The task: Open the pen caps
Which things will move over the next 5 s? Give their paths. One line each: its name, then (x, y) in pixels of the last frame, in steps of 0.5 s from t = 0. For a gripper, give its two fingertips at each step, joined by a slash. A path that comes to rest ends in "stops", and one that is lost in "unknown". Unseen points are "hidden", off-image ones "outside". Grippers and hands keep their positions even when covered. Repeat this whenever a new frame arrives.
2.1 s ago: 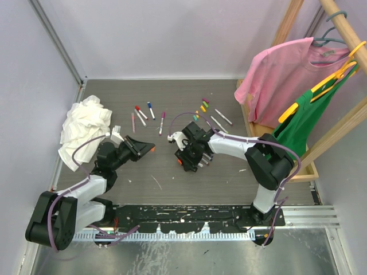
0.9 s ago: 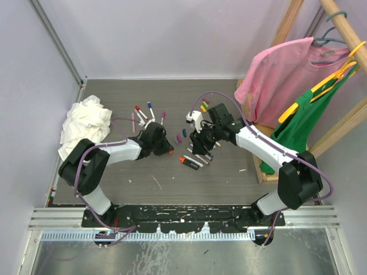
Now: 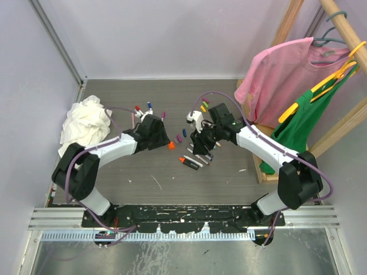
white marker with magenta end: (162, 125) (162, 125) (162, 125) (161, 125) (159, 126) (157, 127) (161, 132) (172, 140) (181, 143) stops
magenta marker cap: (163, 115) (163, 115) (163, 115) hidden hidden hidden hidden (170, 125) (176, 127) stops
robot's left gripper: (159, 145)/(169, 141) (145, 129)/(163, 126) (147, 125)/(159, 124) (158, 122)/(164, 122) (159, 125)/(164, 125) (159, 128)/(160, 128) (157, 122)/(158, 122) (173, 140)/(174, 141) (181, 141)/(181, 141) (183, 141)/(184, 141) (184, 141)/(185, 141)
robot's right gripper: (194, 153)/(197, 146) (194, 152)/(198, 145) (195, 151)/(199, 144) (195, 151)/(199, 144) (195, 151)/(199, 144) (194, 152)/(197, 145) (191, 146)/(194, 137) (188, 159)/(188, 143) (184, 156)/(185, 146) (183, 152)/(183, 150) (182, 152)/(183, 149)

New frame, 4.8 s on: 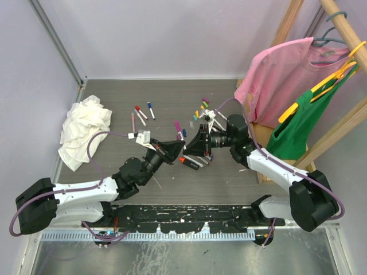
white marker with magenta end: (183, 142) (185, 142) (184, 147) (183, 150) (183, 151) (183, 152) (184, 153) (184, 153) (181, 158) (182, 166) (183, 171)
magenta marker cap: (178, 127) (179, 127) (178, 133) (177, 137) (176, 138) (176, 138) (177, 139) (177, 139) (146, 110) (137, 121) (145, 147)
robot's left gripper: (183, 141)/(184, 141) (184, 141)/(185, 142) (168, 135)/(180, 140) (172, 136)/(178, 140) (175, 137)/(178, 139) (178, 138)/(178, 138) (181, 141)/(181, 141) (181, 140)/(182, 140) (151, 106)/(151, 106) (139, 119)/(139, 119) (144, 148)/(145, 147)
robot's right gripper: (183, 152)/(183, 150) (182, 151)/(182, 150) (182, 154)/(182, 152) (184, 160)/(184, 159) (184, 161)/(183, 159) (183, 161)/(183, 160) (183, 159)/(182, 153) (182, 156)/(182, 155) (178, 158)/(178, 157) (177, 163)/(178, 162) (183, 174)/(184, 173)

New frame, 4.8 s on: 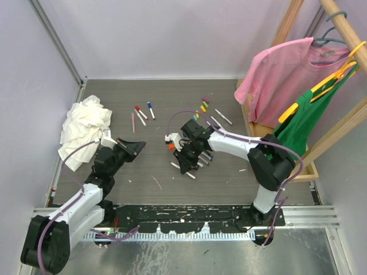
magenta marker cap: (143, 145) (148, 153) (156, 156) (160, 155) (164, 151) (167, 148) stops
robot's left gripper: (143, 143)/(144, 143) (148, 153)/(148, 152) (156, 155)/(156, 154) (159, 155)/(161, 153) (160, 154)/(163, 151) (157, 154)/(161, 150) (141, 143)/(155, 137) (124, 125)/(141, 121) (129, 127)/(136, 126) (132, 125)/(134, 125) (129, 131)/(131, 130)
robot's right gripper: (182, 172)/(183, 171) (185, 174)/(186, 172) (185, 172)/(187, 169) (184, 173)/(187, 168) (184, 173)/(187, 168) (184, 173)/(187, 168) (181, 165)/(184, 159) (187, 155)/(189, 150) stops

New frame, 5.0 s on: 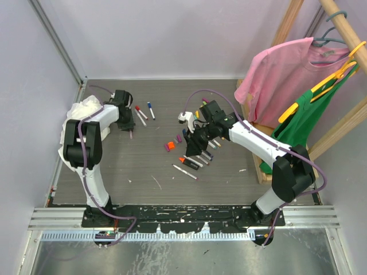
slim pink pen: (130, 128) (136, 132) (163, 139) (172, 141) (180, 143) (182, 143) (183, 142) (182, 140) (183, 140) (185, 141) (186, 142)
translucent pink pen cap: hidden (134, 122) (160, 128) (168, 130) (176, 132) (178, 131) (179, 131) (177, 129) (177, 128) (179, 130) (181, 131)
robot's left gripper: (130, 130)/(131, 130) (136, 134)/(138, 133) (162, 140)/(164, 140) (178, 144)/(179, 144) (181, 144)/(183, 144) (185, 143)/(187, 144) (185, 142)/(186, 142) (184, 142)/(186, 142) (184, 140)/(185, 140) (186, 142)/(187, 142) (187, 143)/(188, 143)

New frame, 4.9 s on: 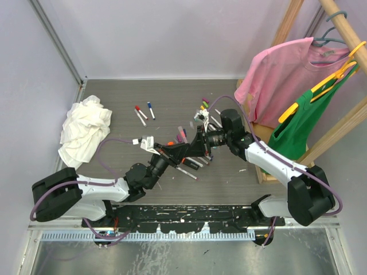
slim pink pen: (186, 142) (186, 143) (185, 144) (186, 145) (187, 146) (187, 146) (186, 146) (185, 146) (184, 146) (179, 160) (178, 173)
translucent pink pen cap: (181, 131) (181, 132) (180, 133) (180, 135) hidden hidden (179, 134) (173, 127) (166, 120) (141, 116) (134, 138)
robot's left gripper: (187, 143)/(188, 143) (183, 141)/(189, 142) (168, 135)/(177, 138) (168, 131)/(174, 131) (178, 137)/(185, 136) (179, 133)/(184, 132) (182, 134)/(183, 134) (183, 137)/(184, 137) (174, 129)/(175, 128) (128, 102)/(129, 101) (133, 145)/(134, 144)
robot's right gripper: (184, 155)/(184, 153) (184, 154)/(184, 153) (185, 157)/(185, 155) (186, 158)/(186, 157) (186, 158)/(186, 156) (186, 158)/(186, 156) (186, 159)/(186, 155) (185, 154)/(185, 152) (180, 147)/(180, 146) (177, 165)/(178, 164) (177, 178)/(178, 176)

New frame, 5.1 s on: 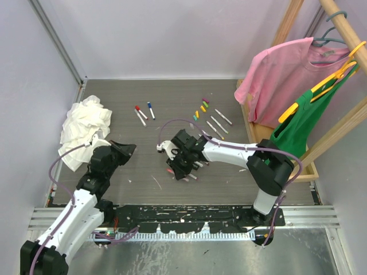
translucent pink pen cap: (135, 147) (135, 152) (136, 153) (138, 155) (140, 157) (156, 153) (161, 153) (163, 153) stops
robot's left gripper: (133, 147)/(134, 146) (132, 151)/(133, 150) (133, 151)/(134, 151) (135, 152)/(135, 151) (139, 156)/(140, 155) (155, 151)/(156, 150) (160, 153)/(162, 152) (159, 154)/(163, 151) (146, 138)/(158, 133) (136, 116)/(145, 110) (137, 121)/(143, 118)
robot's right gripper: (178, 178)/(179, 176) (181, 179)/(182, 177) (180, 179)/(182, 176) (180, 179)/(182, 175) (177, 175)/(179, 170) (186, 151)/(189, 147) stops

